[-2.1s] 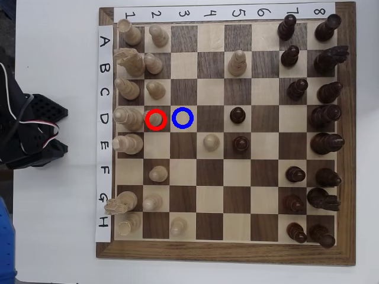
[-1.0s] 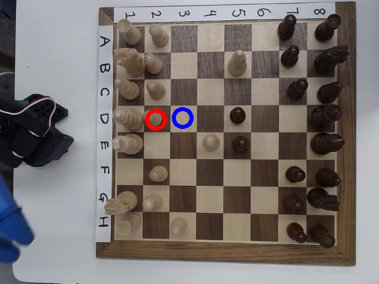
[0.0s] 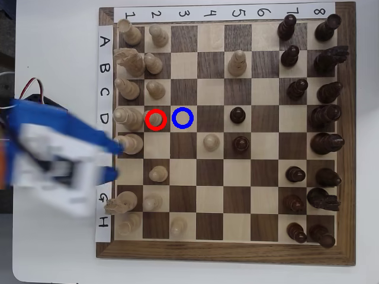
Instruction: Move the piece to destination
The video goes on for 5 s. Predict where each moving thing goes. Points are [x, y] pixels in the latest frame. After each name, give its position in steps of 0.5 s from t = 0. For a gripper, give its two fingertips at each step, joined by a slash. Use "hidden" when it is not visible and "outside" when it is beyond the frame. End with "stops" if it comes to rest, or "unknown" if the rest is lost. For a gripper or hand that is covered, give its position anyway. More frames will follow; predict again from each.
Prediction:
gripper: [129, 152]/[126, 163] [137, 131]/[135, 140] [148, 118]/[146, 132] [155, 117]/[153, 130] [153, 115]/[152, 127] [149, 114]/[148, 126] [159, 107]/[158, 120] [153, 104]/[152, 119] [152, 105]/[151, 119] [152, 103]/[152, 117] [147, 105]/[146, 119]

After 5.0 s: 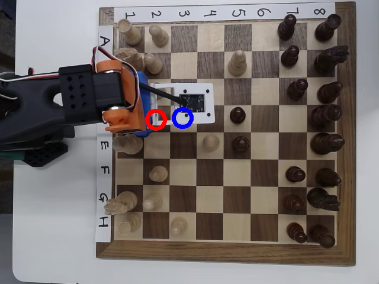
light wooden pawn: [156, 120] [156, 120] [156, 120] [156, 119] [156, 118] [157, 119] [162, 118] [167, 116] [172, 114] hidden [187, 115]
gripper: [147, 105]/[146, 119] [146, 106]/[146, 118] [146, 107]/[145, 117] [147, 106]/[147, 113] [148, 107]/[147, 113] [148, 110]/[148, 116] [155, 110]/[154, 116] [162, 106]/[161, 113] [169, 105]/[168, 112] [178, 101]/[177, 109] [181, 103]/[180, 110]

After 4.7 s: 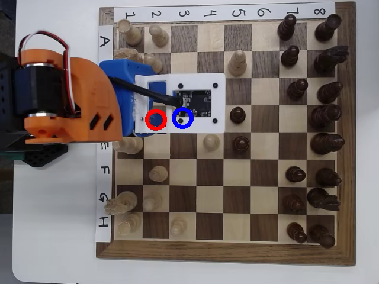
gripper: [178, 102]/[177, 109] [185, 105]/[184, 112] [182, 109]/[182, 116] [181, 110]/[181, 116] [184, 108]/[183, 114] [183, 109]/[182, 115] [187, 109]/[186, 121] [183, 108]/[182, 126] [179, 98]/[178, 117] [176, 96]/[175, 116] [162, 89]/[162, 110]

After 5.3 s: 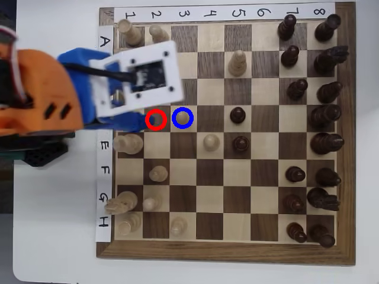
gripper: [150, 90]/[151, 109] [134, 132]/[135, 148] [94, 200]/[92, 209] [55, 247]/[52, 250] [40, 257]/[39, 258] [43, 247]/[42, 247] [46, 240]/[46, 240] [45, 232]/[45, 233] [40, 227]/[40, 228] stops

